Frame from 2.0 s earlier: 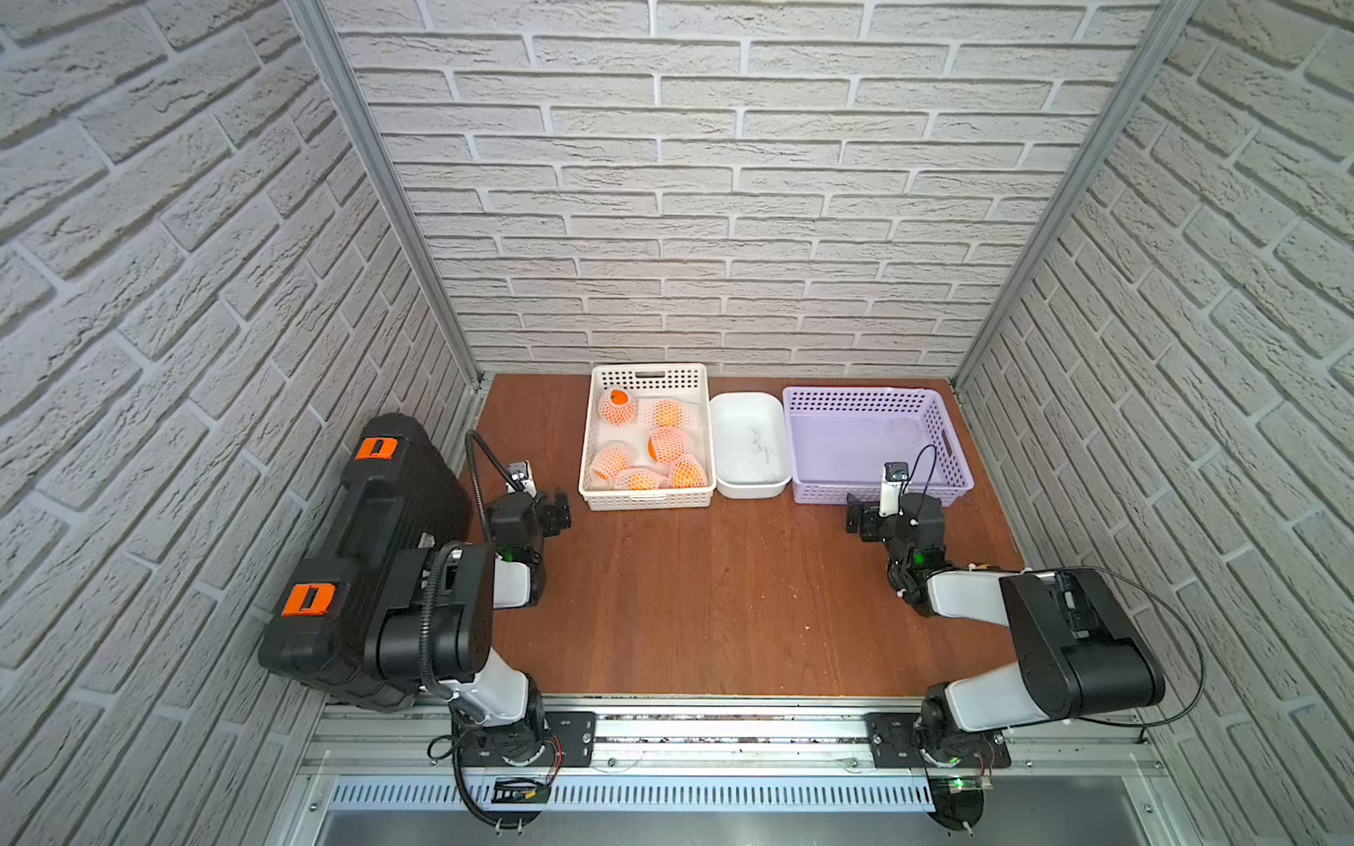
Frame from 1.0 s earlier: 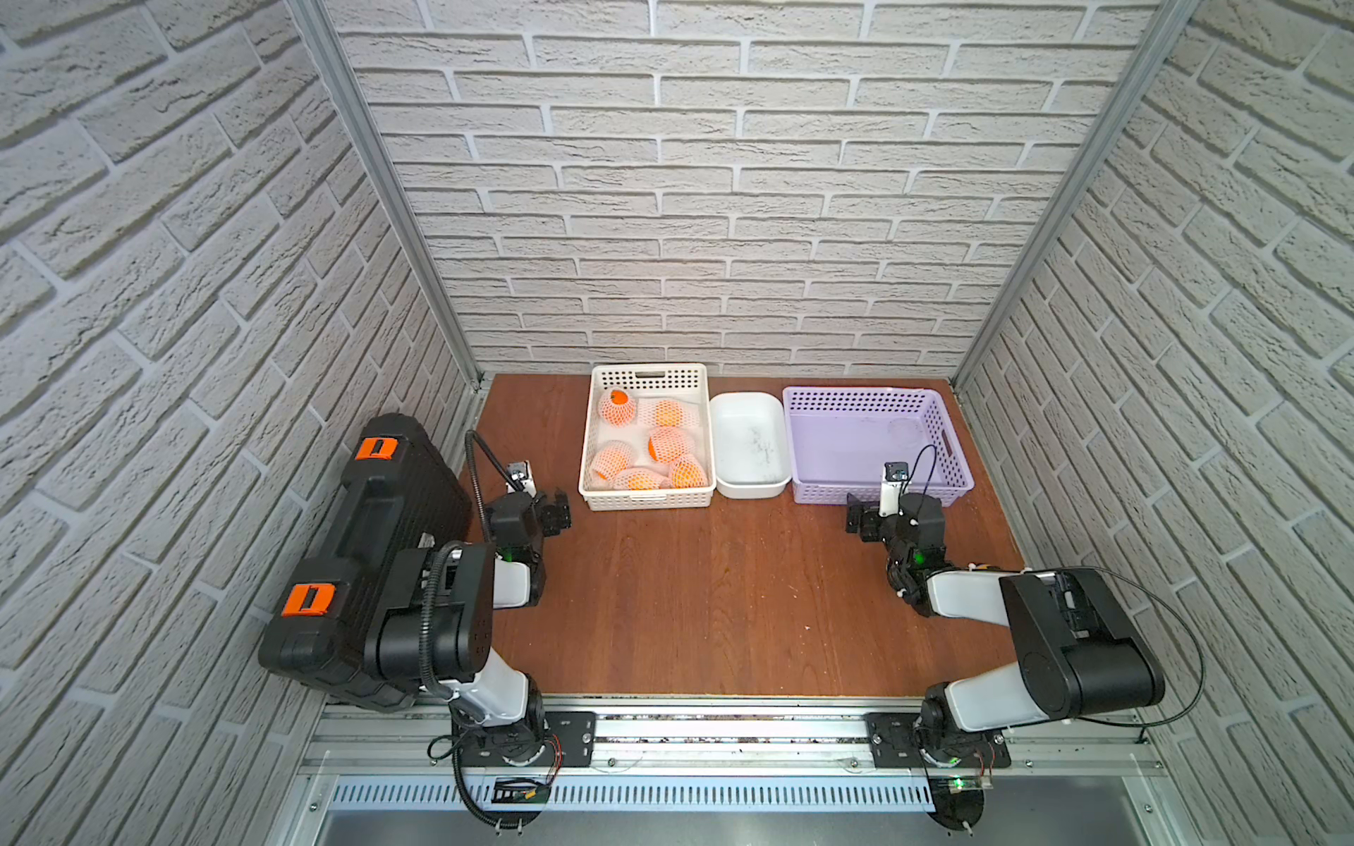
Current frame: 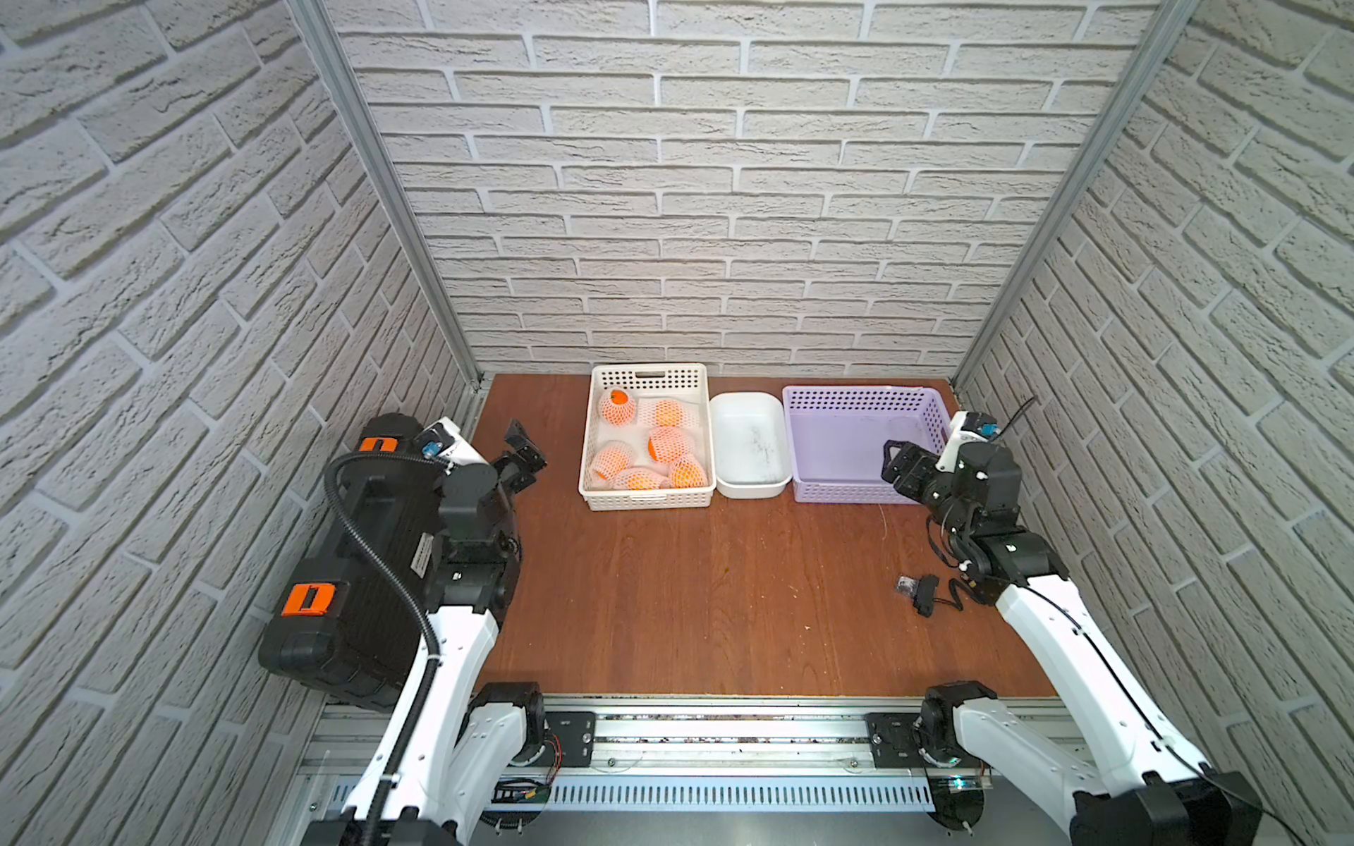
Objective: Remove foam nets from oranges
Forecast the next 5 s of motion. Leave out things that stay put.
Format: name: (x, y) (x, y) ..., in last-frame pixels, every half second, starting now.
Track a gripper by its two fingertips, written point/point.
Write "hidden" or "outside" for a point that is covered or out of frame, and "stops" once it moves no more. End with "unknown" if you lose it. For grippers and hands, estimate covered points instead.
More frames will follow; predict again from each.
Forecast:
robot's left gripper: (467, 455)/(517, 424) (591, 435)/(638, 420) (635, 435)/(677, 424) (650, 429)/(691, 436) (656, 429)/(693, 441) (642, 429)/(683, 435) (620, 413)/(658, 386) (625, 453)/(664, 427) (633, 435)/(663, 398) (622, 419)/(663, 399) (654, 433)/(690, 448)
robot's right gripper: (887, 444)/(926, 463) (749, 469)/(787, 467) (736, 489)/(773, 479) (736, 487)/(772, 477) (733, 493)/(768, 482) (732, 494)/(768, 482) (731, 496)/(766, 484) (731, 488)/(760, 475) (710, 458)/(744, 444) (688, 433)/(720, 439) (713, 439)/(745, 446)

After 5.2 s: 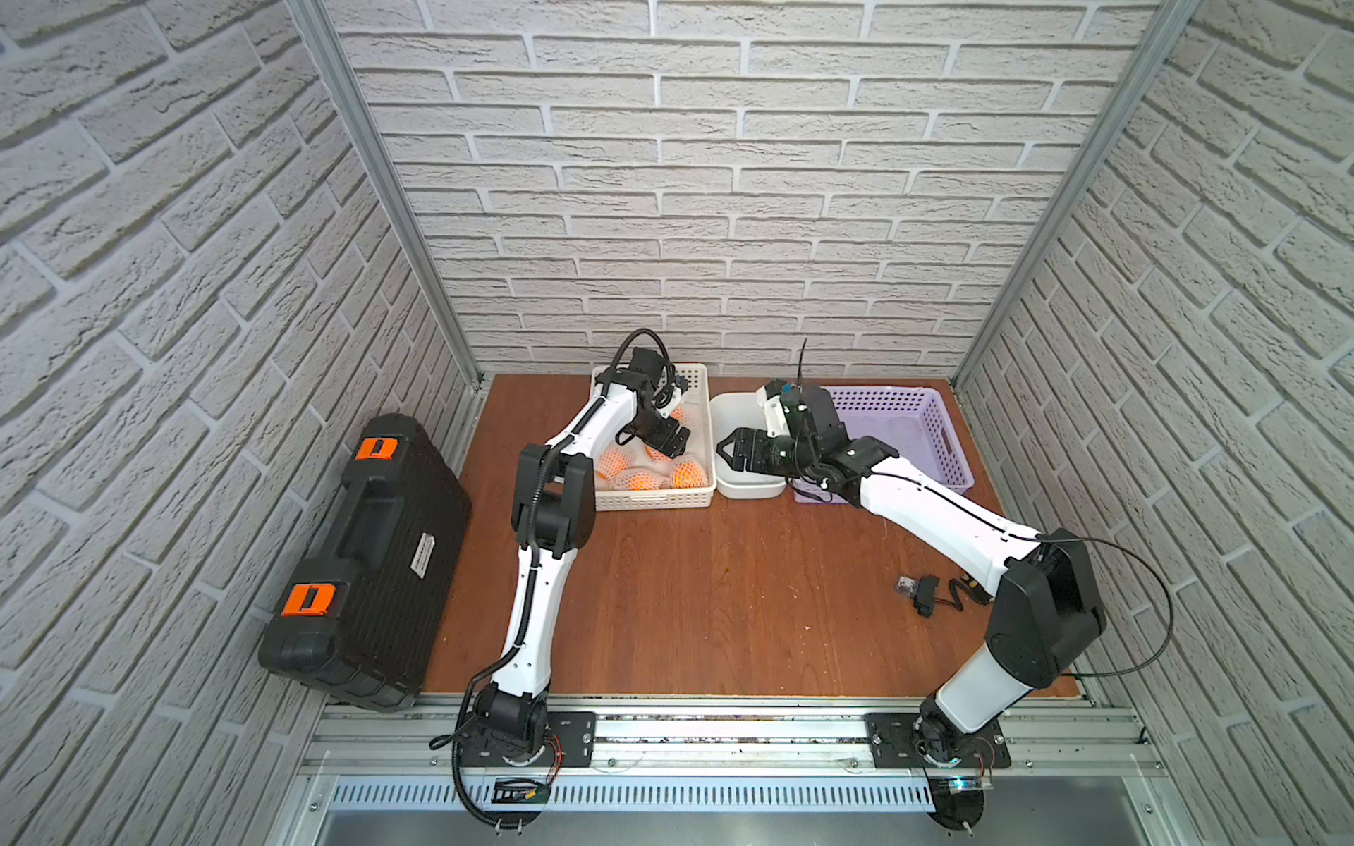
robot's left gripper: (651, 433)/(685, 452) (657, 430)/(684, 446) (646, 428)/(678, 435) (639, 439)/(662, 407) (664, 468)/(669, 427) (663, 466)/(665, 424) (666, 469)/(668, 427) (670, 470)/(672, 428) stops
robot's right gripper: (719, 448)/(751, 452) (728, 459)/(761, 462) (736, 464)/(769, 466) (727, 470)/(751, 476) (674, 469)/(683, 475) (677, 469)/(688, 473) (675, 460)/(687, 461) (674, 458)/(691, 459) stops

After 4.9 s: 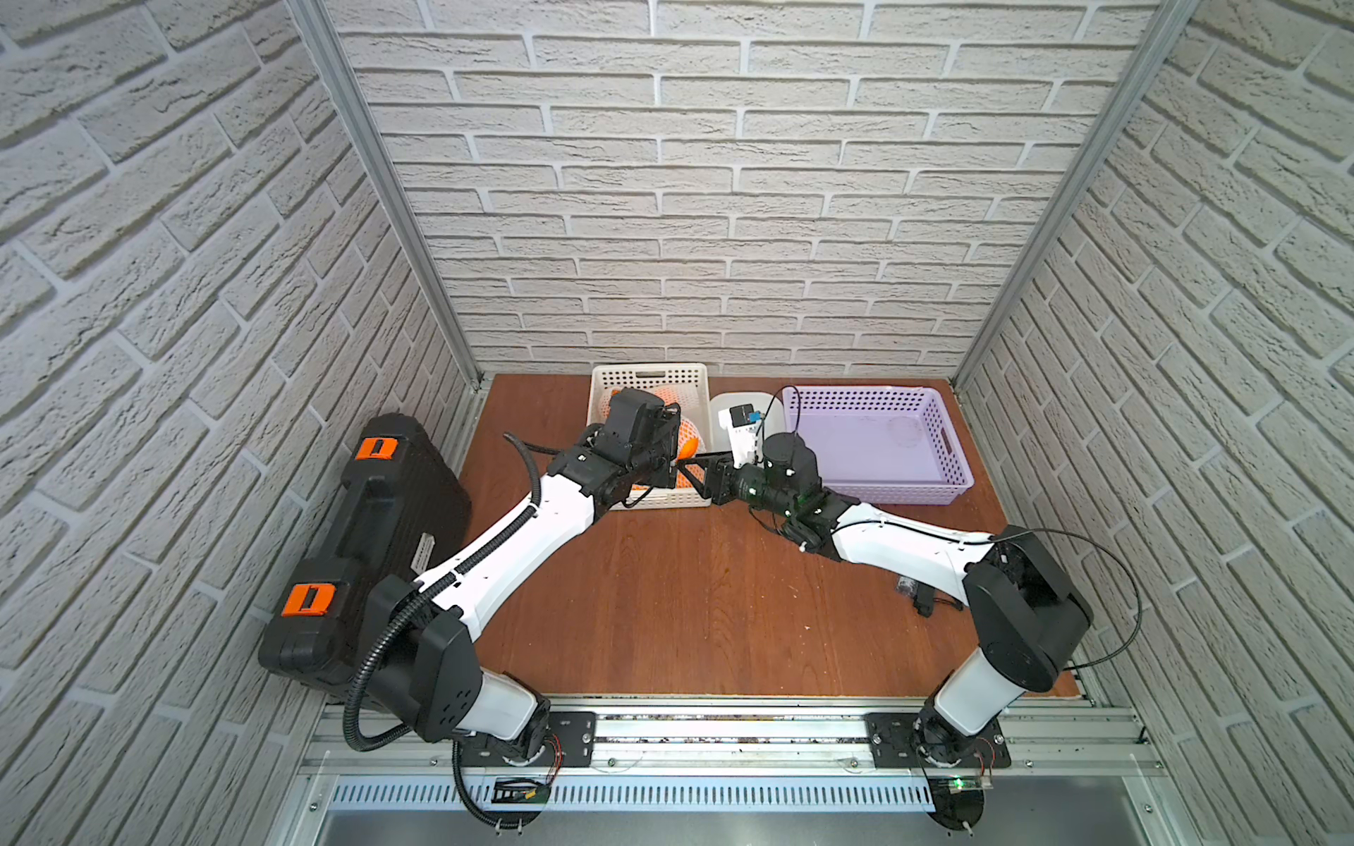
orange: (683, 442) (685, 444) (688, 446) (692, 448) (696, 448) (698, 448) (703, 448) (708, 452) (713, 459) (720, 468) (727, 480)
white foam net: (683, 438) (685, 440) (688, 442) (692, 443) (696, 444) (698, 444) (701, 444) (705, 447) (708, 453) (712, 462) (717, 471)
robot's left gripper: (677, 463)/(679, 421) (678, 466)/(682, 424) (682, 468)/(686, 427) (686, 470)/(693, 429) (691, 473)/(698, 432) (693, 475)/(702, 434) (692, 476)/(703, 431) (685, 472)/(707, 424) (694, 463)/(713, 436) (691, 468)/(710, 441) (690, 455)/(693, 450)
robot's right gripper: (680, 461)/(697, 457) (681, 464)/(699, 460) (684, 467)/(702, 462) (687, 470)/(707, 463) (689, 469)/(709, 462) (688, 468)/(710, 461) (693, 466)/(707, 461) (700, 463)/(714, 458) (706, 478)/(720, 474) (711, 487)/(724, 482) (723, 500)/(737, 496)

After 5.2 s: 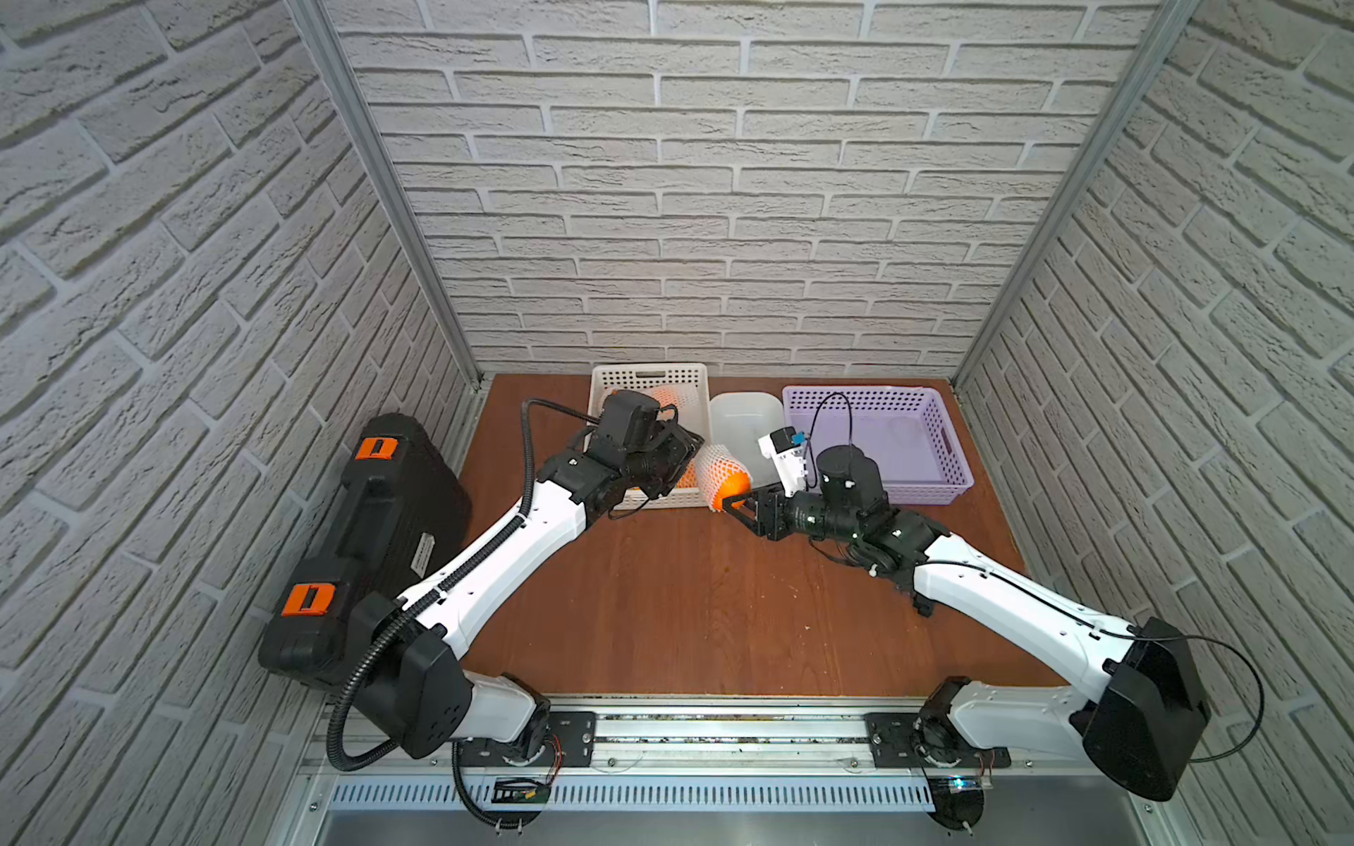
orange: (730, 484) (727, 488) (730, 492) (771, 479) (836, 450) (848, 443) (835, 441) (817, 438) (817, 419) (832, 419) (837, 420)
white foam net: (719, 474) (717, 480) (714, 482) (710, 459) (732, 432) (751, 435) stops
robot's left gripper: (685, 466)/(702, 442) (696, 479)/(709, 454) (700, 465)/(702, 462) (686, 442)/(687, 439) (729, 408)/(738, 403) (736, 407)/(777, 394) (708, 362)/(757, 349) (586, 430)/(618, 392) (549, 459)/(578, 414) (562, 429)/(595, 391) (591, 408)/(624, 378)
robot's right gripper: (725, 503)/(739, 498) (723, 508)/(735, 503) (725, 510)/(737, 503) (768, 498)/(783, 496) (832, 458)/(849, 465) (843, 457)/(860, 465) (827, 435)/(842, 445) (813, 428)/(834, 447) (837, 413)/(859, 433) (722, 455)/(744, 452) (690, 496)/(713, 487)

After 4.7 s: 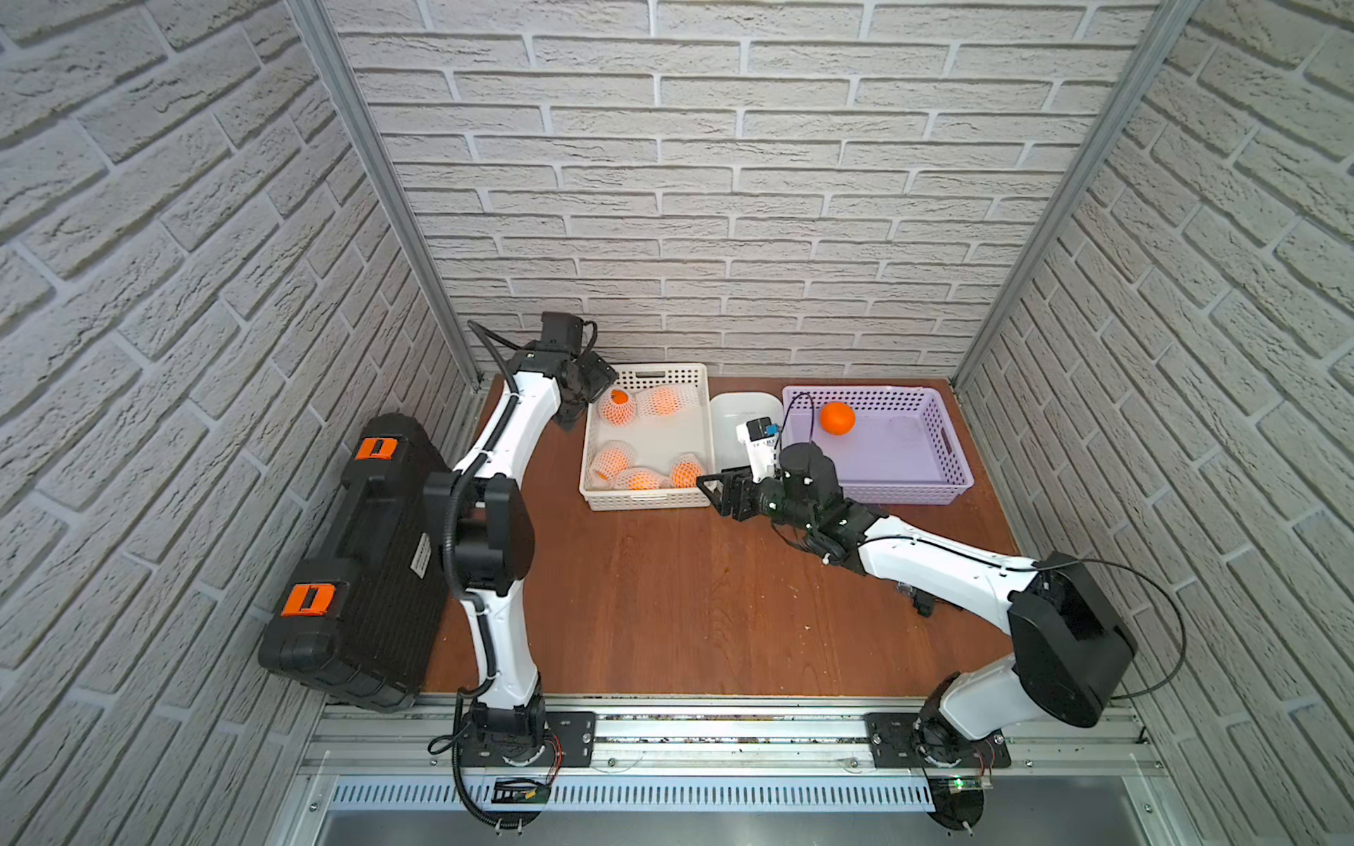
orange: (618, 404) (618, 404) (618, 404) (618, 404) hidden hidden hidden hidden (633, 381) (685, 400) (713, 404)
white foam net: (618, 408) (618, 408) (618, 408) (618, 408) hidden hidden hidden hidden (635, 381) (685, 400) (713, 404)
robot's left gripper: (575, 414)/(607, 379) (599, 408)/(632, 379) (602, 409)/(637, 386) (602, 413)/(634, 393) (610, 407)/(634, 390) (611, 408)/(640, 387) (614, 408)/(638, 392) (614, 400)/(638, 383) (628, 385)/(648, 361) (685, 412)/(696, 387) (730, 414)/(738, 393)
robot's right gripper: (699, 479)/(722, 473) (688, 496)/(711, 487) (685, 493)/(707, 484) (684, 494)/(706, 485) (684, 494)/(706, 485) (684, 494)/(706, 485) (684, 494)/(706, 485) (684, 495)/(706, 486) (697, 486)/(719, 480) (741, 456)/(754, 461) (761, 442)/(767, 448)

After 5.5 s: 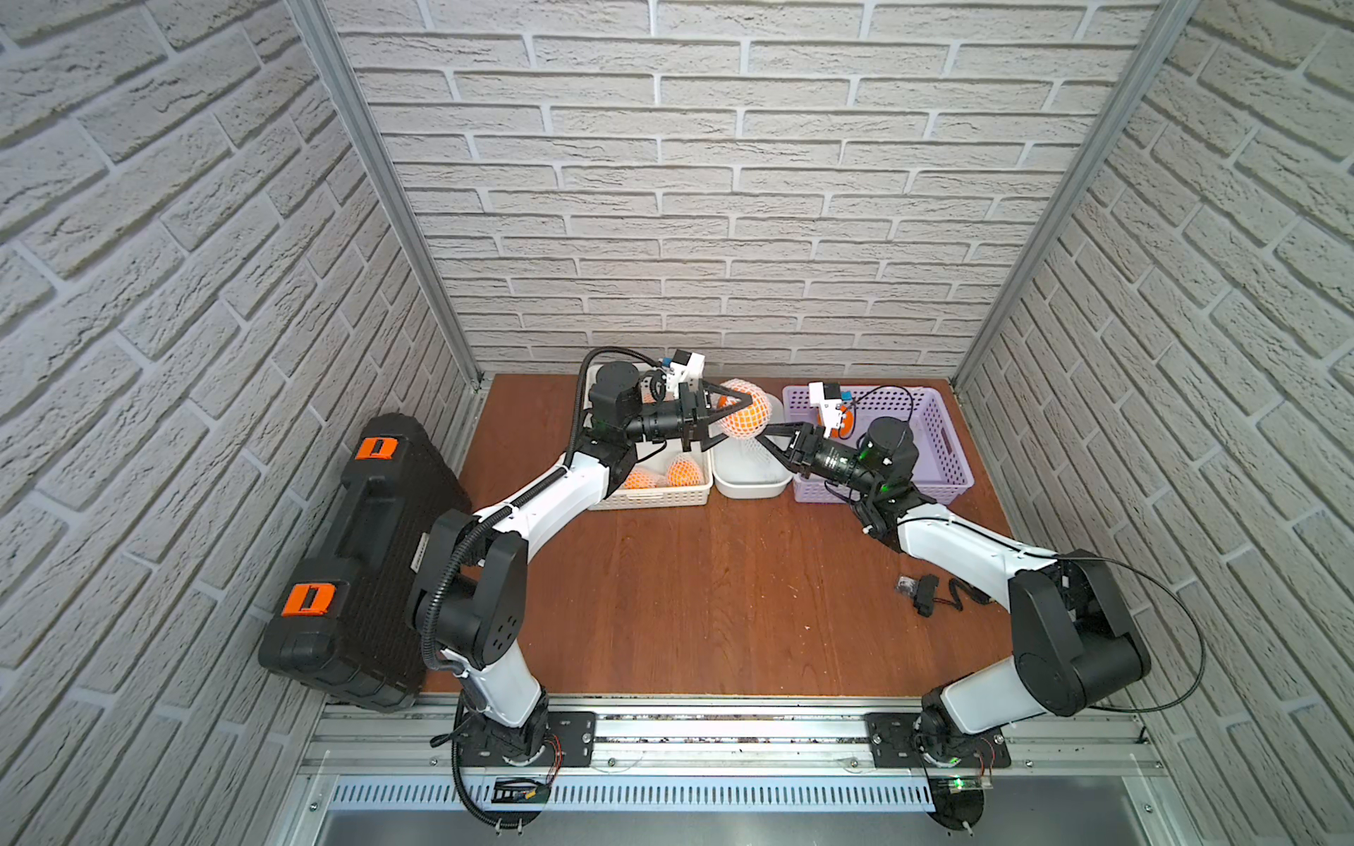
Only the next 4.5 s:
orange: (743, 408) (744, 412) (747, 414) (748, 410) (753, 409) (757, 413) (757, 421) (766, 425) (767, 434) (766, 440)
robot's left gripper: (746, 425)/(751, 404) (745, 429)/(751, 408) (748, 431)/(754, 410) (751, 427)/(756, 405) (758, 426)/(762, 404) (766, 435)/(771, 413) (761, 442)/(770, 419) (755, 444)/(768, 418) (742, 447)/(761, 428) (741, 444)/(748, 439)

